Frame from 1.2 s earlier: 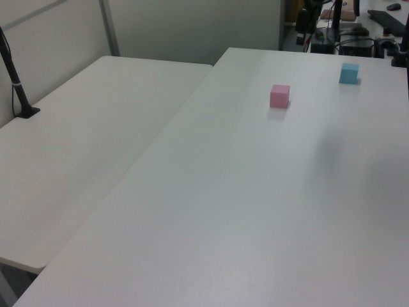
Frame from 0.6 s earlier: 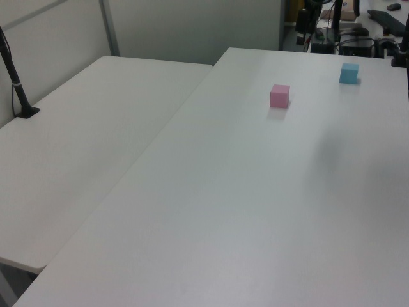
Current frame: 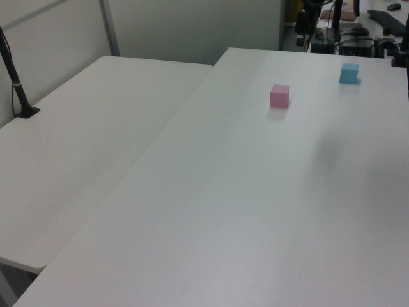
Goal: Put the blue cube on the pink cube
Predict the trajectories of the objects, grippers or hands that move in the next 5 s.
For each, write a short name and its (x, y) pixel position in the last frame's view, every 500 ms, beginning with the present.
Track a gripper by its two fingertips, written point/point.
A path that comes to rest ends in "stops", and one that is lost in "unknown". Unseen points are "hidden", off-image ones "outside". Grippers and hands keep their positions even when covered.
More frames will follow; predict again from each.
gripper: (309, 35)/(300, 46) (309, 35)/(299, 46) (308, 36)/(299, 47) (315, 35)/(310, 47) (338, 25)/(337, 37) (353, 40)/(353, 52) (352, 54)/(351, 67) (360, 56)/(355, 70) (353, 65)/(347, 77) (352, 61)/(346, 73) (351, 67)/(345, 78)

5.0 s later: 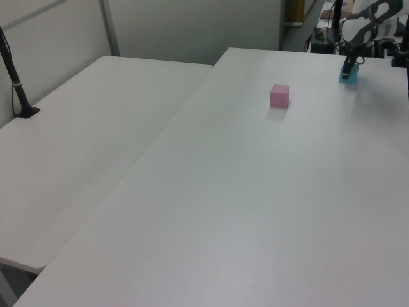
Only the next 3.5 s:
blue cube: (349, 73) (338, 61) (299, 64) (280, 78) (279, 79) stops
gripper: (350, 68)/(345, 78) (341, 60)/(336, 66) (300, 63)/(294, 69) (282, 75)/(276, 81) (282, 73)/(275, 82) (283, 70)/(274, 81) (284, 50)/(272, 60) (308, 23)/(292, 30)

